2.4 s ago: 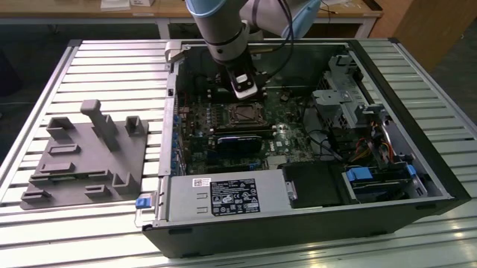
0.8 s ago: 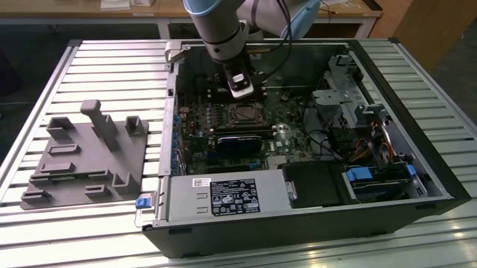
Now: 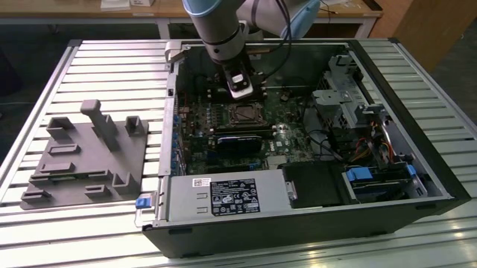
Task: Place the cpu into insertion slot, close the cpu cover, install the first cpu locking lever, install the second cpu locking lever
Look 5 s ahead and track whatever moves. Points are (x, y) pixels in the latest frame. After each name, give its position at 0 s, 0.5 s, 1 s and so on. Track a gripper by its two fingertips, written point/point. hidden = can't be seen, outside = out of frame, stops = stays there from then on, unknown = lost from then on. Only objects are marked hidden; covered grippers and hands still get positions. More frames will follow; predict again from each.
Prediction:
gripper: (247, 102)/(247, 102) (247, 102)/(247, 102) (247, 103)/(247, 103) (247, 104)/(247, 104) (247, 104)/(247, 104) (248, 104)/(247, 104) (249, 103)/(249, 103) (250, 99)/(250, 99) (251, 95)/(251, 95) (251, 92)/(251, 92) (251, 91)/(251, 91)

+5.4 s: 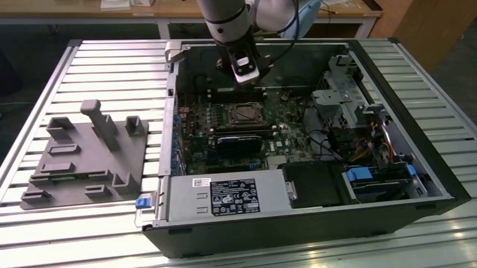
gripper: (251, 91)/(251, 91) (249, 92)/(249, 92) (247, 94)/(247, 94) (247, 95)/(247, 95) (248, 98)/(247, 98) (250, 100)/(250, 100) (251, 101)/(250, 101) (246, 103)/(246, 103) (243, 106)/(243, 105) stops

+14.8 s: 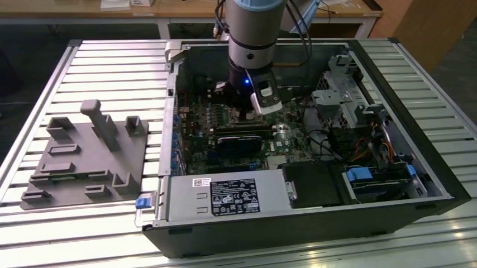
gripper: (244, 119)/(244, 119) (243, 120)/(243, 120) (242, 121)/(241, 121) (241, 122)/(241, 122) (240, 122)/(239, 122) (237, 123)/(237, 122) (236, 124)/(236, 124) (235, 124)/(235, 124) (234, 125)/(234, 125) stops

